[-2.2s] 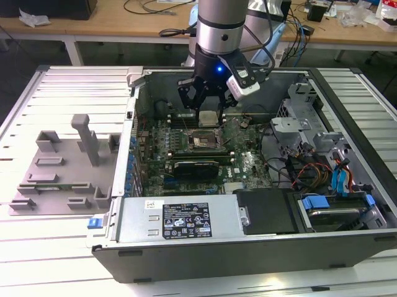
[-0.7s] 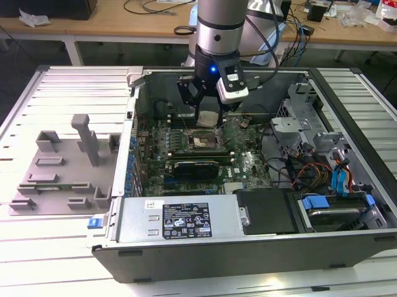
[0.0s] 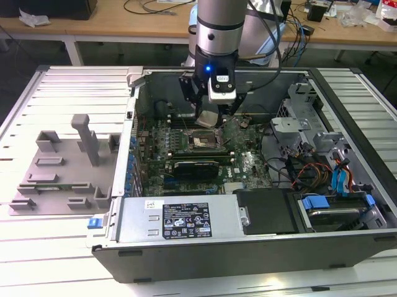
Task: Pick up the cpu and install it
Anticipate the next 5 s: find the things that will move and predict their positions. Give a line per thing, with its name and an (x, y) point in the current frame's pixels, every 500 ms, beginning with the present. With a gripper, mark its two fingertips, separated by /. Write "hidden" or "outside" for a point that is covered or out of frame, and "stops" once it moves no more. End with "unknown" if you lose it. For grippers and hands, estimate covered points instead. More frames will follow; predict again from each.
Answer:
gripper: (218, 124)/(200, 118) (218, 124)/(200, 118) (217, 125)/(201, 117) (217, 126)/(202, 117) (216, 127)/(203, 117) (215, 128)/(204, 116) (214, 129)/(206, 116) (214, 129)/(206, 116) stops

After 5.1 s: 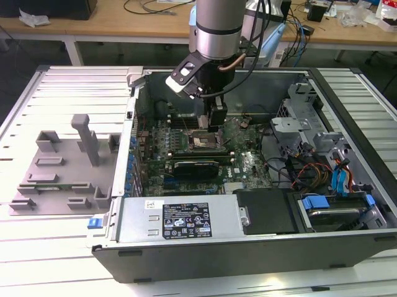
square silver CPU: (208, 122) (208, 122) (208, 122) (208, 123) (208, 123) (208, 124) (208, 124) (208, 126) (207, 129) (206, 132) (206, 134)
gripper: (212, 132)/(208, 118) (212, 132)/(208, 118) (212, 132)/(208, 118) (212, 132)/(208, 119) (212, 133)/(208, 119) (212, 133)/(208, 119) (211, 134)/(208, 120) (211, 135)/(208, 121) (210, 138)/(207, 125) (209, 141)/(206, 128) (208, 143)/(205, 130)

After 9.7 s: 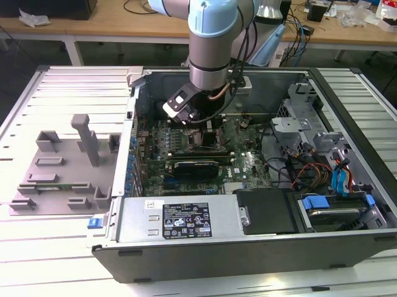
gripper: (205, 148)/(203, 135) (205, 148)/(203, 135) (206, 148)/(203, 133) (206, 144)/(204, 129) (207, 140)/(204, 125) (206, 135)/(205, 131) stops

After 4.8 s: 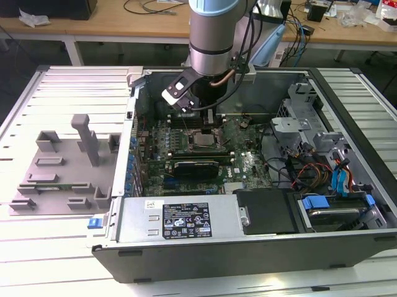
gripper: (205, 133)/(205, 133) (206, 132)/(206, 132) (206, 132)/(206, 132) (206, 132)/(206, 132) (206, 131)/(206, 131) (206, 130)/(206, 130) (206, 129)/(206, 129) (206, 126)/(206, 126) (207, 123)/(207, 123) (207, 120)/(207, 120) (207, 119)/(207, 119)

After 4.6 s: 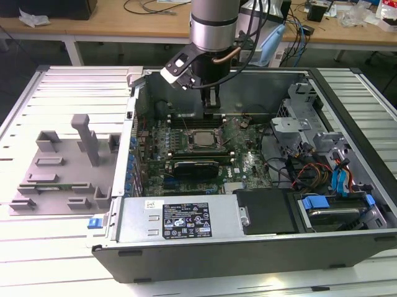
gripper: (207, 120)/(207, 120) (207, 119)/(207, 119) (209, 119)/(209, 119) (214, 119)/(214, 119) (218, 119)/(218, 119) (231, 119)/(231, 118) (242, 118)/(242, 118) (247, 118)/(247, 118) (246, 121)/(246, 121) (245, 125)/(245, 125) (244, 128)/(244, 128)

